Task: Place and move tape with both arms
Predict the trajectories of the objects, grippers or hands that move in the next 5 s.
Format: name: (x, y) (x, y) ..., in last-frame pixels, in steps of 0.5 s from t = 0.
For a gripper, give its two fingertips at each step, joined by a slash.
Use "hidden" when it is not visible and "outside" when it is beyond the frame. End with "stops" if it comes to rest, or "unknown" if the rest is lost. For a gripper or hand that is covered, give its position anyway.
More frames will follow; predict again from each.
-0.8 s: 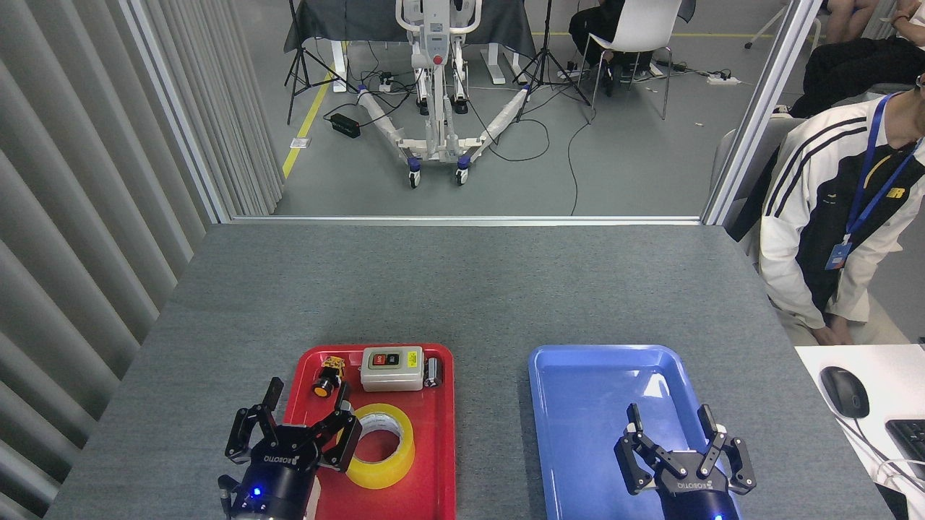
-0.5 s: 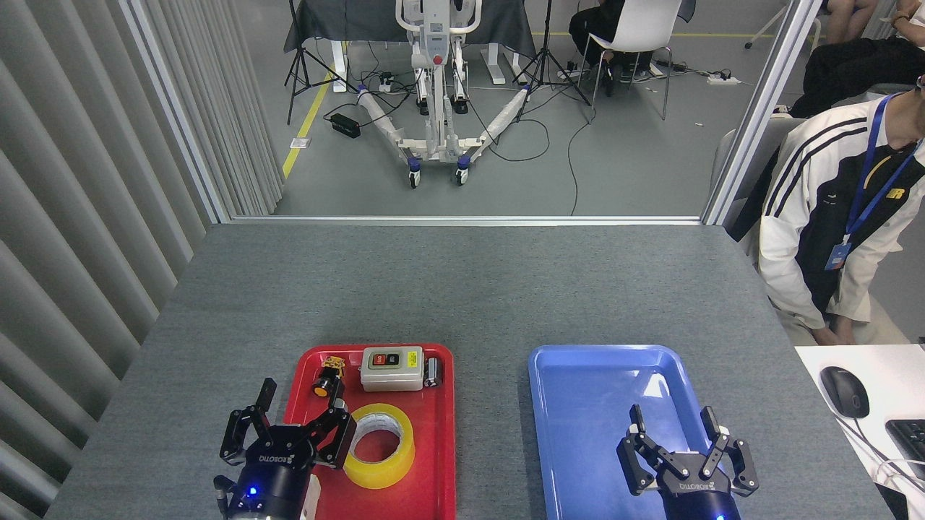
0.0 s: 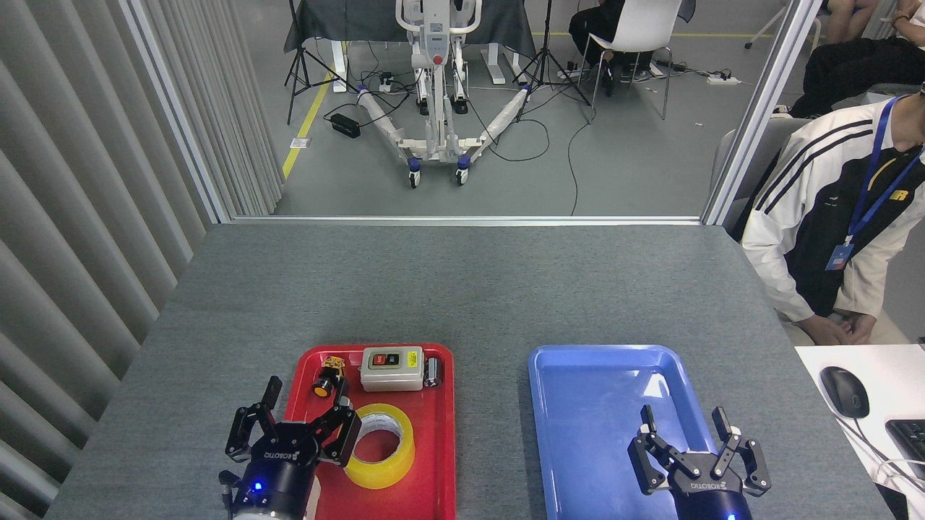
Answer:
yellow tape roll: (377, 446) (377, 446) (377, 446) (373, 445) (401, 429) (469, 417) (509, 423) (514, 428) (538, 455) (553, 472) (626, 443)
robot's left gripper: (283, 374)/(345, 376) (311, 398)/(367, 405) (332, 404)/(381, 418) (338, 420)/(354, 424) (374, 428)/(374, 428) (478, 403)/(478, 403) (508, 411)/(508, 411) (512, 417)/(512, 417) (536, 442)/(536, 442) (517, 426)/(540, 448) (415, 361)/(444, 378)
robot's right gripper: (711, 408)/(645, 408) (709, 406)/(643, 406) (711, 408)/(645, 407) (713, 412)/(647, 410) (710, 414)/(644, 413) (671, 412)/(610, 429) (598, 438)/(554, 489) (554, 450)/(516, 500) (508, 470)/(504, 475) (504, 490)/(504, 490) (579, 448)/(579, 448)

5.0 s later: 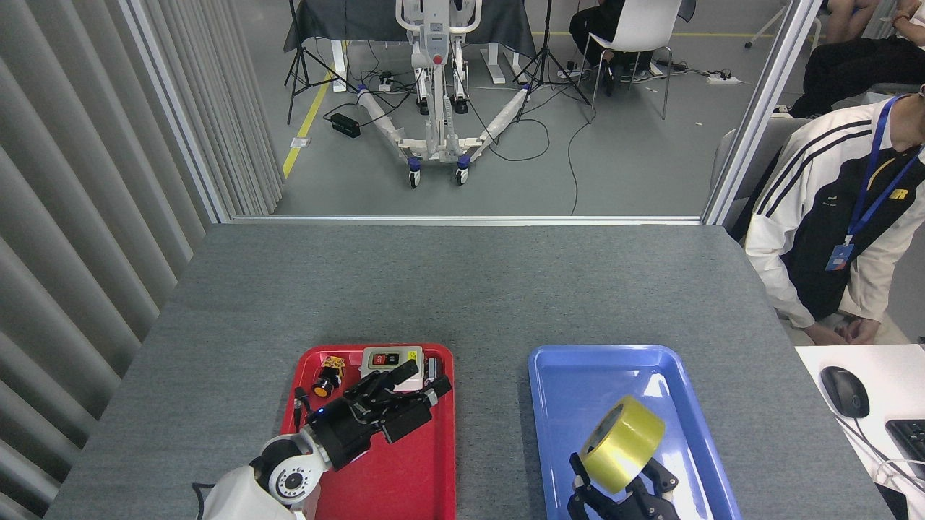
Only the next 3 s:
yellow tape roll: (623, 443) (671, 436) (675, 444) (646, 459) stops
robot's left gripper: (423, 364)/(451, 381) (316, 368)/(374, 379) (293, 377)/(352, 385) (286, 375)/(345, 382) (286, 375)/(345, 381) (285, 373)/(345, 378) (286, 367)/(345, 373)
robot's right gripper: (572, 450)/(572, 450) (662, 449)/(662, 449) (675, 441)/(618, 442) (680, 447)/(619, 446) (748, 400)/(679, 389) (747, 409)/(678, 399) (709, 414)/(642, 408)

